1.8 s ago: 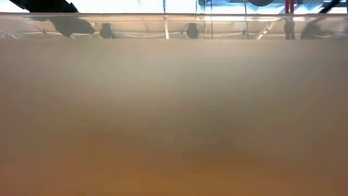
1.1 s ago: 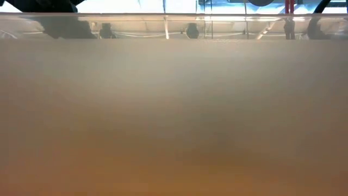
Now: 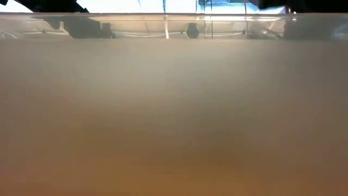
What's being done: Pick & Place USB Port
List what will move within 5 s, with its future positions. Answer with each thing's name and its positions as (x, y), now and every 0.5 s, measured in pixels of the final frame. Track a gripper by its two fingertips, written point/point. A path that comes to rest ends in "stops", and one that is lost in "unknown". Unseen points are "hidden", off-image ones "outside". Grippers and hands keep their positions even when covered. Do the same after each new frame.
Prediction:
robot's left gripper: (108, 34)/(100, 24) (108, 34)/(100, 25) (107, 36)/(99, 28) (106, 39)/(98, 31) (106, 39)/(98, 31) (105, 41)/(97, 33) (105, 42)/(97, 34) (104, 42)/(97, 34) (104, 42)/(97, 35) (104, 42)/(97, 35) (111, 43)/(110, 38)
robot's right gripper: (313, 59)/(312, 60) outside (247, 84)/(245, 86) (240, 73)/(233, 84) (192, 37)/(186, 58) (162, 49)/(166, 53) (179, 99)/(184, 102) (179, 112)/(184, 114) (178, 130)/(181, 131) (169, 104)/(170, 104) (166, 58)/(168, 58)

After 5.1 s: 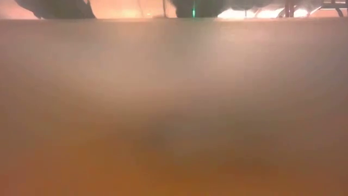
robot's left gripper: (112, 42)/(114, 37) (104, 36)/(111, 38) (116, 35)/(124, 36) (116, 37)/(123, 40) (110, 24)/(112, 24) outside outside (69, 40)/(68, 37) outside outside outside
robot's right gripper: (166, 46)/(167, 46) (160, 38)/(161, 37) (152, 37)/(153, 37) (148, 32)/(150, 31) (147, 24)/(150, 22) (145, 1)/outside (158, 20)/(165, 13) (160, 31)/(166, 25) (166, 37)/(171, 31) stops

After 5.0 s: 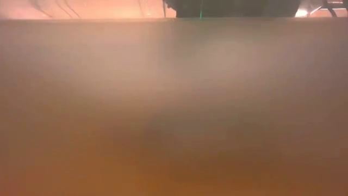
robot's left gripper: outside outside outside outside outside outside (59, 20)/(62, 5) (63, 29)/(65, 18) stops
robot's right gripper: (164, 37)/(170, 32) (164, 37)/(170, 32) (164, 38)/(170, 32) (163, 37)/(169, 32) (149, 37)/(150, 36) (169, 49)/(169, 49) (239, 58)/(239, 58) (257, 79)/(257, 79) (268, 87)/(268, 87) (268, 82)/(268, 82) (266, 62)/(266, 62)

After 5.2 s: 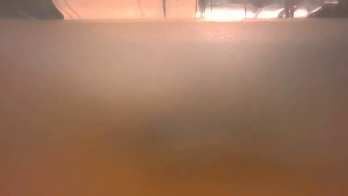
robot's left gripper: (63, 29)/(64, 19) (63, 29)/(64, 19) (62, 29)/(63, 19) (63, 29)/(64, 18) (62, 35)/(62, 34) (67, 51)/(67, 51) (86, 21)/(86, 21) (105, 47)/(105, 47) (99, 65)/(99, 65) (92, 56)/(92, 56) (90, 53)/(90, 53)

